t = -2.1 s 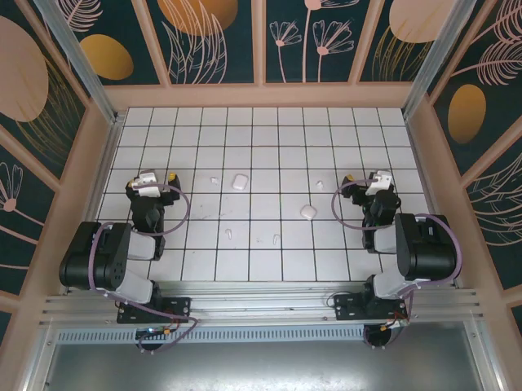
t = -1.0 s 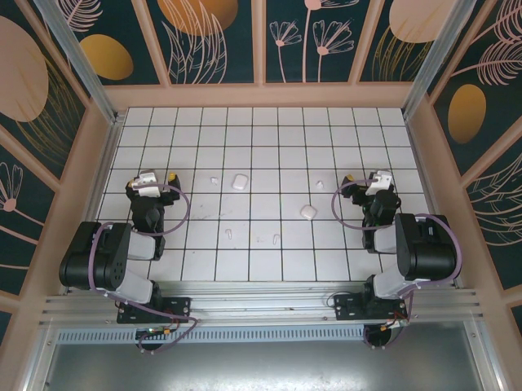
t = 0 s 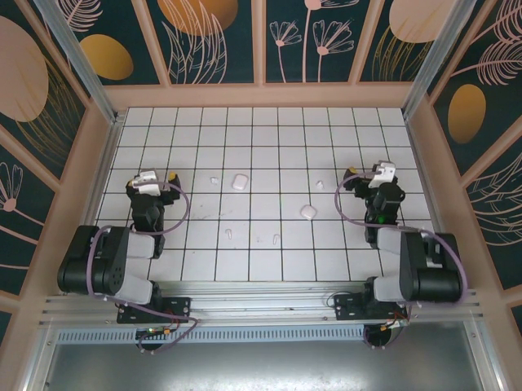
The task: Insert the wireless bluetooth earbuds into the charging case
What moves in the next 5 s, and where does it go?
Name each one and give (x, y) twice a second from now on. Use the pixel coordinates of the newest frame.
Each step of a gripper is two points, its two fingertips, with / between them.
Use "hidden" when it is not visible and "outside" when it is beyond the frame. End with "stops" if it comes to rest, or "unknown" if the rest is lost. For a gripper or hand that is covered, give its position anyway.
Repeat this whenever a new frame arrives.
white charging case: (308, 212) (308, 212) (308, 212) (307, 210) (305, 209) (303, 207) (295, 184) (286, 161) stops
robot's left gripper: (140, 178)/(169, 174) (155, 149)/(177, 146) (222, 178)/(240, 180) (229, 183)/(245, 186) (229, 182)/(245, 184) (230, 177)/(246, 182) (236, 163)/(250, 172) (263, 159)/(275, 169) (271, 162)/(282, 172) (280, 159)/(288, 167) (288, 159)/(290, 162)
robot's right gripper: (353, 168)/(380, 172) (321, 158)/(346, 160) (291, 214)/(315, 206) (298, 221)/(318, 213) (298, 215)/(311, 211) (293, 202)/(305, 203) (280, 154)/(290, 159) (281, 151)/(289, 159) (281, 152)/(288, 160) (281, 155)/(288, 163) (284, 151)/(294, 163)

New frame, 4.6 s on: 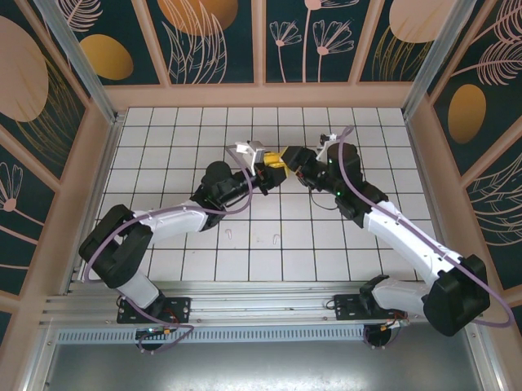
white charging case: (286, 161) (283, 160) (280, 159) (278, 159) (276, 160) (275, 162) (276, 160) (277, 158) (271, 159) (258, 166) (254, 184)
robot's left gripper: (283, 157)/(290, 164) (289, 161)/(291, 164) (277, 155)/(278, 158) (277, 158)/(277, 161) (276, 158)/(275, 163) (274, 150)/(275, 161) (269, 151)/(272, 163) (273, 156)/(274, 163) (273, 159)/(273, 161) (252, 166)/(253, 169) (250, 185)/(251, 187)
robot's right gripper: (282, 154)/(289, 162) (288, 150)/(300, 162) (295, 148)/(305, 148) (280, 161)/(283, 158) (280, 162)/(282, 160) (281, 163)/(282, 161) (283, 160)/(284, 159) (283, 160)/(284, 159) (281, 161)/(286, 157) (280, 168)/(289, 154) (256, 184)/(261, 168)

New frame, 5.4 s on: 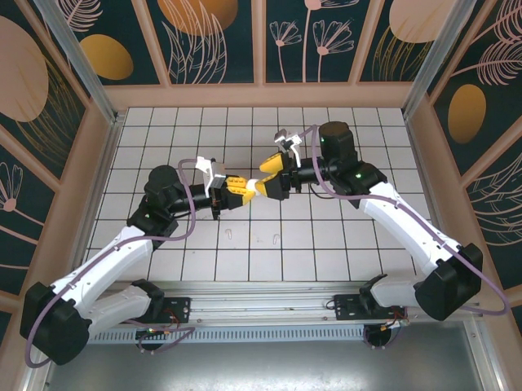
white charging case: (254, 187) (254, 186) (254, 185) (240, 181) (220, 184) (197, 182) (194, 181) (194, 182) (194, 182) (195, 182) (203, 181)
robot's left gripper: (252, 187)/(252, 190) (252, 185)/(252, 188) (253, 189)/(253, 192) (237, 183)/(239, 185) (217, 186)/(219, 189) (195, 185)/(198, 188) (191, 185)/(194, 187) (191, 186)/(194, 188) (191, 186)/(194, 188) (191, 186)/(194, 188) (200, 186)/(202, 189)
robot's right gripper: (257, 186)/(261, 170) (255, 180)/(262, 167) (262, 164)/(273, 153) (274, 162)/(285, 162) (242, 207)/(254, 208) (223, 222)/(236, 220) (222, 230)/(232, 228) (225, 231)/(234, 228) (223, 234)/(232, 231) (226, 234)/(232, 232) (236, 227)/(240, 226)

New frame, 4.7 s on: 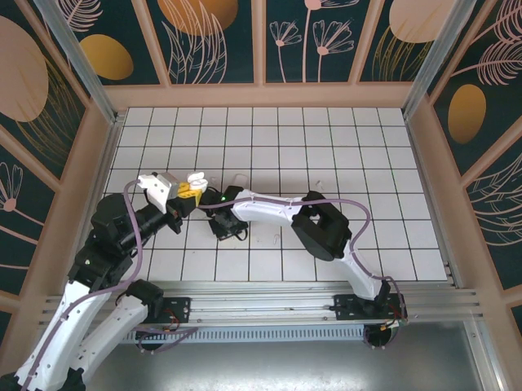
white charging case: (197, 182) (207, 179) (225, 177) (242, 174) (252, 174) (254, 173) (252, 171) (252, 171) (249, 168) (242, 171) (230, 185)
white earbud: hidden hidden hidden hidden (255, 169) hidden hidden hidden hidden (239, 173) (230, 184)
robot's left gripper: (194, 187)/(197, 189) (205, 183)/(207, 185) (224, 180)/(226, 182) (241, 175)/(242, 177) (253, 178)/(254, 180) (253, 175)/(254, 177) (251, 173)/(252, 175) (251, 173)/(252, 175) (249, 170)/(250, 172) (241, 171)/(243, 173) (228, 191)/(230, 192)
robot's right gripper: (227, 233)/(232, 231) (246, 212)/(250, 211) (268, 182)/(271, 182) (272, 154)/(275, 153) (262, 155)/(265, 153) (253, 163)/(256, 160) (248, 167)/(251, 165) (245, 170)/(252, 164) (239, 165)/(250, 156) (240, 161)/(252, 154) (271, 164)/(285, 164)

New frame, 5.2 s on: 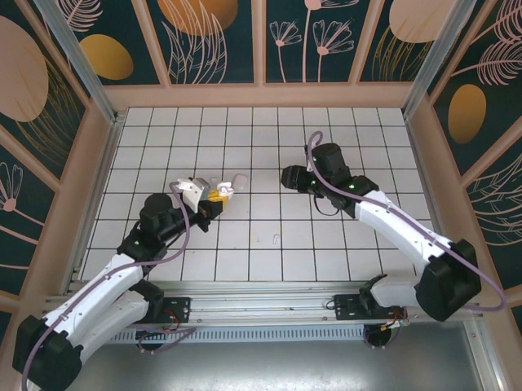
white charging case: (224, 192) (215, 196) (216, 196) (218, 196) (218, 195) (218, 195) (218, 195) (229, 189) (246, 179) (261, 172) (271, 171)
white earbud: (224, 191) (214, 194) (215, 194) (217, 194) (217, 192) (217, 192) (217, 192) (228, 187) (245, 177) (260, 169) (270, 169)
robot's left gripper: (222, 194)/(224, 196) (213, 199)/(216, 201) (214, 199)/(216, 201) (215, 199)/(217, 201) (215, 198)/(218, 200) (215, 198)/(218, 200) (216, 198)/(218, 200) (218, 198)/(220, 200) (231, 191)/(233, 193) (262, 175)/(263, 178) (278, 176)/(279, 178)
robot's right gripper: (284, 176)/(297, 178) (274, 216)/(285, 217) (271, 230)/(279, 230) (274, 232)/(281, 232) (273, 235)/(281, 236) (274, 238)/(282, 238) (276, 238)/(281, 238) (276, 227)/(281, 228) (284, 198)/(288, 199) (297, 180)/(302, 181) (304, 164)/(309, 165)

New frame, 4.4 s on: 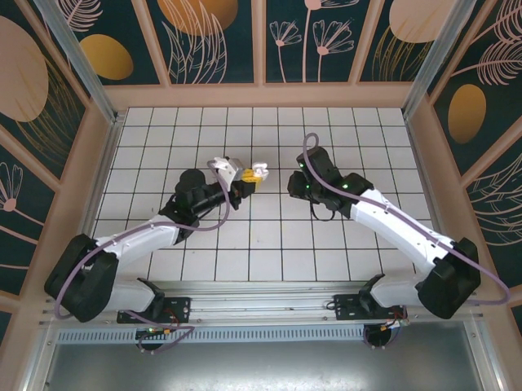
white charging case: (259, 172) (269, 171) (279, 170) (285, 169) stops
white earbud: (259, 169) (268, 169) (277, 168) (283, 167) stops
robot's left gripper: (257, 175)/(258, 177) (275, 176)/(277, 179) (281, 172)/(283, 174) stops
robot's right gripper: (294, 184)/(298, 185) (304, 166)/(309, 167) (300, 160)/(305, 161) (294, 162)/(299, 163) (293, 162)/(298, 163) stops

